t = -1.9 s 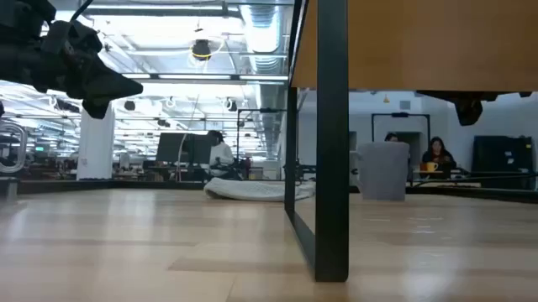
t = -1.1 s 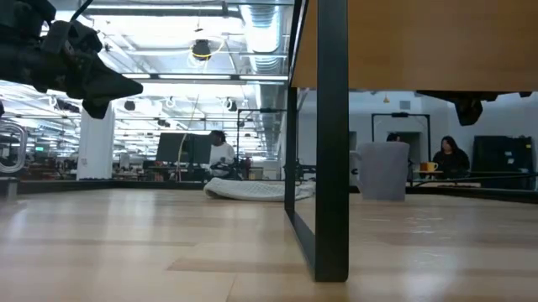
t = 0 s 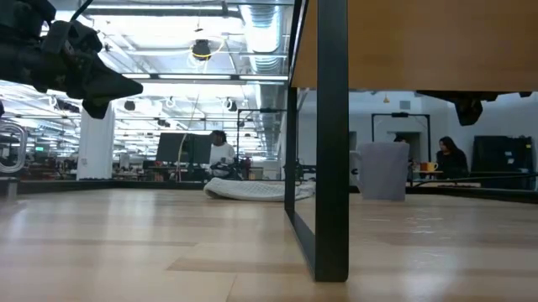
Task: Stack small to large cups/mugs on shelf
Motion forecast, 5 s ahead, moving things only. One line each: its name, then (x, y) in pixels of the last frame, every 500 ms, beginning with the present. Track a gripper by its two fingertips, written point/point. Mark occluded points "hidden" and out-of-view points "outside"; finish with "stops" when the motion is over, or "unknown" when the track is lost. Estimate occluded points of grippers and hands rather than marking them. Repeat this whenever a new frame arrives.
robot's right gripper: (415, 93)/(414, 96) (415, 93)/(414, 96) (415, 93)/(414, 96) (415, 93)/(414, 96) (415, 93)/(414, 96) (413, 95)/(413, 98) (422, 34)/(421, 37) (413, 3)/(413, 6) (388, 20)/(388, 22) (385, 23)/(386, 28) (384, 20)/(387, 29)

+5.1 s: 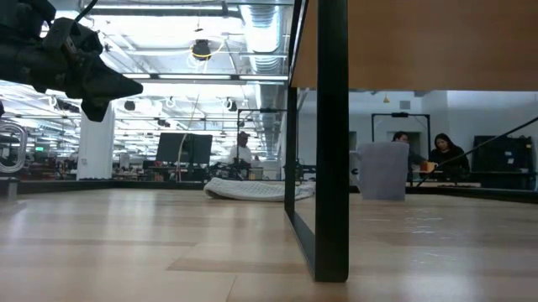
pale lavender mug: (381, 171) (381, 171) (381, 171) (381, 171) (381, 171) (381, 171) (381, 171) (381, 171) (380, 171) (385, 171) (390, 163)
robot's right gripper: (384, 20)/(387, 29) (384, 21)/(387, 30) (382, 18)/(386, 29) (383, 77)/(388, 79) (386, 117)/(396, 120) (388, 145)/(396, 147) (388, 158)/(397, 160) (389, 158)/(392, 159) (388, 157)/(391, 159) (388, 172)/(391, 173) (383, 166)/(384, 166)

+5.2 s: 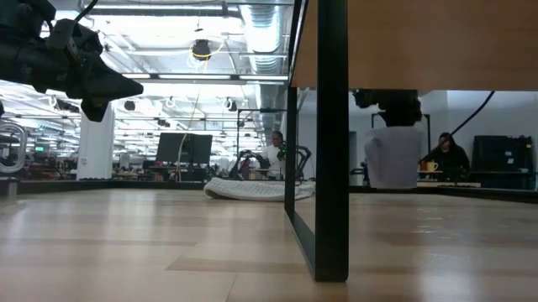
pale lavender mug: (393, 158) (385, 93) hidden hidden hidden hidden hidden hidden hidden hidden hidden
robot's right gripper: (389, 157)/(389, 158) (381, 98)/(381, 98) (408, 36)/(408, 38) outside outside outside outside outside outside outside outside

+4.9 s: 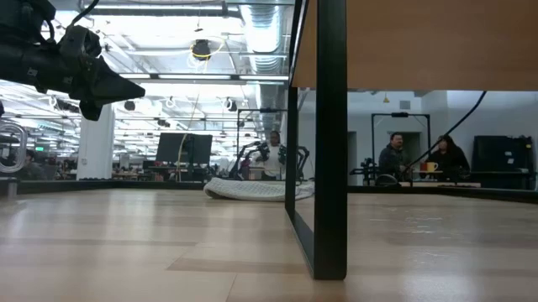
robot's right gripper: outside outside outside outside outside outside (411, 13)/(412, 17) (390, 30)/(391, 32) (391, 72)/(393, 74) (395, 100)/(397, 103) (394, 118)/(396, 120)

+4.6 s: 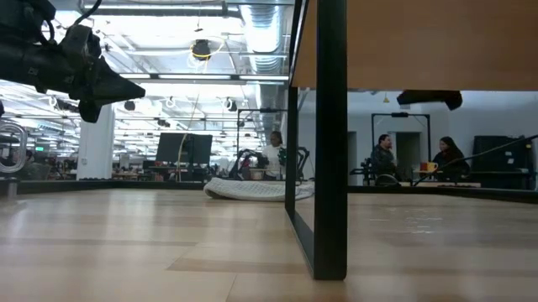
robot's left gripper: (144, 94)/(144, 94) (144, 94)/(144, 94) (145, 90)/(145, 90) (137, 25)/(137, 25) outside outside outside outside outside outside outside
robot's right gripper: (395, 105)/(397, 107) (393, 114)/(395, 116) (396, 114)/(398, 116) stops

